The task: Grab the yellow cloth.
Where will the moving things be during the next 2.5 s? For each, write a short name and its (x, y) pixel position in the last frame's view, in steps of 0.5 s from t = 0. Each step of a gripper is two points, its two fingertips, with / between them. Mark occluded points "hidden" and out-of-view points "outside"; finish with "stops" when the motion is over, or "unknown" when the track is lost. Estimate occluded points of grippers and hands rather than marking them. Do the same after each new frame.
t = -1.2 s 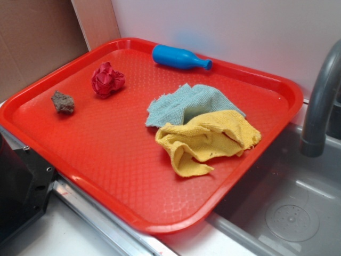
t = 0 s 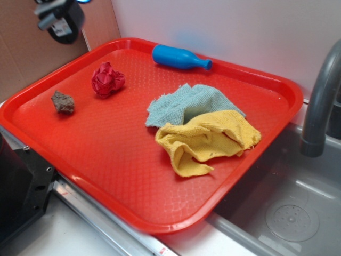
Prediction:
yellow cloth: (207, 140) (207, 140) (207, 140) (211, 138) (218, 135) (224, 133)
light blue cloth: (192, 107) (192, 107) (192, 107) (194, 106) (197, 104) (199, 103)
robot's right gripper: outside/(86, 26) (156, 40)/(143, 71) (189, 92)/(177, 125) (207, 128)/(199, 163) (218, 131)/(213, 158) (215, 135)/(213, 150)

